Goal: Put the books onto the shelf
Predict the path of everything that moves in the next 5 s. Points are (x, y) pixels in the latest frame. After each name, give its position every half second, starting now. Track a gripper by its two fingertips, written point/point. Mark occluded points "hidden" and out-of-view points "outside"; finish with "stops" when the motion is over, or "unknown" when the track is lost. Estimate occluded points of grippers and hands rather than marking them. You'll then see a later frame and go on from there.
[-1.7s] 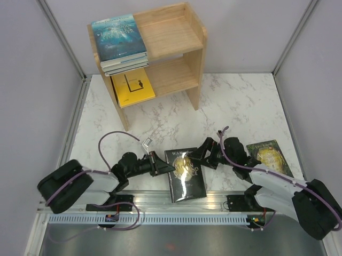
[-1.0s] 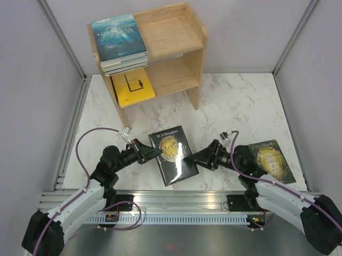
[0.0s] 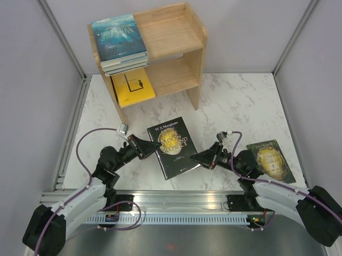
black book with a golden moon: (174, 148) (169, 133) (157, 111) (142, 86) (131, 81) (140, 84) (142, 85) (139, 83) (135, 81) stops
robot's left gripper: (161, 144)/(161, 143) (149, 134)/(156, 130) (124, 146)/(136, 143) (118, 152)/(132, 148) stops
robot's right gripper: (189, 157)/(189, 158) (186, 146)/(186, 147) (174, 119)/(174, 120) (152, 87)/(153, 89) (141, 82)/(144, 89) (154, 82)/(164, 91) (163, 86)/(166, 89) (156, 85)/(158, 87) (151, 79)/(153, 80) (145, 73)/(150, 77) (158, 79)/(169, 87)

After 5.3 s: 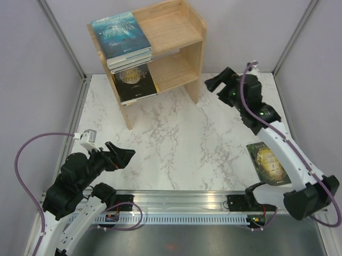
black book with a golden moon: (134, 81) (134, 81) (134, 81) (134, 81) (134, 81) (134, 81) (134, 81) (134, 79) (135, 73) stops
green book with a golden oval: (270, 163) (270, 163) (270, 163) (259, 164) (214, 171) (200, 173) (201, 173) (204, 170) (201, 161) stops
yellow book: (134, 83) (134, 83) (134, 83) (134, 83) (134, 83) (134, 83) (134, 83) (134, 81) (136, 76) stops
robot's left gripper: (120, 152)/(134, 150) (124, 152)/(138, 152) (127, 152)/(140, 154) (128, 153)/(141, 154) (140, 159)/(151, 159) (159, 174)/(172, 175) (170, 170)/(184, 170) (181, 159)/(195, 157) (203, 129)/(216, 128) (175, 131)/(191, 131) (170, 163)/(183, 160)
robot's right gripper: (208, 81)/(222, 92) (275, 134)/(284, 151) (287, 150)/(293, 168) (273, 139)/(278, 156) (214, 136)/(221, 151) (214, 135)/(226, 146) (217, 152)/(231, 160) (211, 152)/(225, 159) (210, 165)/(224, 173) (215, 158)/(231, 166) (213, 145)/(228, 151)

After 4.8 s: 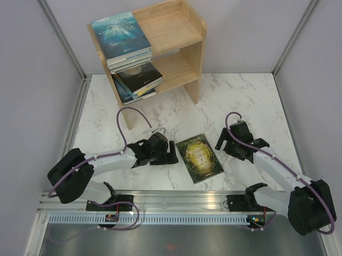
green book with a golden oval: (199, 158) (200, 160) (201, 162) (197, 164) (189, 167) (186, 168) (192, 169) (200, 170) (197, 167) (190, 161) (184, 158)
robot's left gripper: (163, 161)/(178, 160) (184, 161)/(195, 157) (188, 165)/(196, 160) (184, 167)/(194, 162) (173, 161)/(186, 156) (151, 161)/(165, 156) (187, 157)/(199, 156) (182, 167)/(194, 166) (172, 165)/(182, 163) (182, 164)/(185, 164) (179, 162)/(180, 162)
robot's right gripper: (216, 147)/(232, 154) (202, 144)/(213, 150) (202, 142)/(211, 147) (209, 157)/(213, 160) (195, 161)/(207, 166) (195, 162)/(207, 168) (192, 164)/(202, 170) (198, 169)/(199, 170) (196, 165)/(197, 166) (190, 159)/(190, 160) (189, 154)/(192, 159)

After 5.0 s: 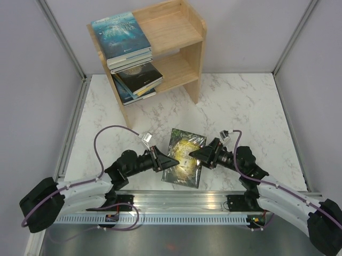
green book with a golden oval: (184, 158) (172, 152) (166, 149) (162, 147) (158, 144) (156, 143) (155, 142) (155, 142) (166, 136) (175, 105) (162, 92)
robot's left gripper: (178, 161)/(178, 161) (166, 156)/(166, 156) (162, 149)/(163, 148) (157, 145)/(157, 145) (151, 146)/(152, 145) (150, 150)/(151, 149) (151, 151)/(151, 150) (149, 145)/(150, 144) (151, 153)/(155, 146) (130, 157)/(140, 150) (122, 162)/(134, 155)
robot's right gripper: (189, 154)/(193, 159) (191, 158)/(193, 164) (188, 165)/(195, 172) (183, 163)/(188, 169) (177, 160)/(182, 166) (168, 166)/(172, 173) (164, 162)/(166, 167) (166, 153)/(166, 154) (175, 151)/(175, 151) (193, 123)/(193, 124) (173, 108)/(173, 108)

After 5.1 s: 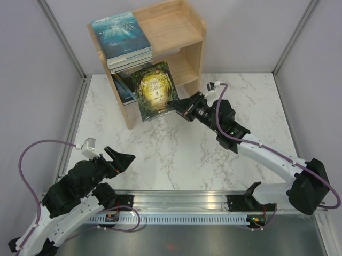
green book with a golden oval: (156, 91) (149, 85) (143, 79) (138, 74) (142, 72) (144, 70) (138, 69) (133, 70) stops
robot's right gripper: (169, 102)/(170, 103) (155, 76)/(156, 77) (147, 72)/(150, 77) (155, 76)/(159, 84) (158, 78)/(162, 84) (172, 74)/(173, 75) (168, 71)/(168, 72) (151, 77)/(154, 82) (167, 74)/(173, 83) (174, 71)/(174, 71) (169, 71)/(169, 71)

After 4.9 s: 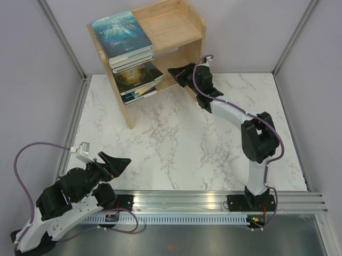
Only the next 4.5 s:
robot's left gripper: (119, 163)/(130, 159) (120, 164)/(131, 160) (121, 164)/(131, 161) (121, 164)/(131, 161) (121, 165)/(131, 161) (121, 164)/(133, 159) (114, 142)/(131, 139) (110, 140)/(130, 136) (97, 143)/(114, 134) (103, 133)/(119, 126)
robot's right gripper: (170, 70)/(170, 70) (164, 68)/(164, 68) (159, 69)/(159, 69) (150, 75)/(150, 75) (161, 78)/(164, 84) (181, 91)/(187, 94) (212, 129)/(218, 119) (222, 144)/(231, 135) (218, 146)/(228, 139) (214, 146)/(225, 138)

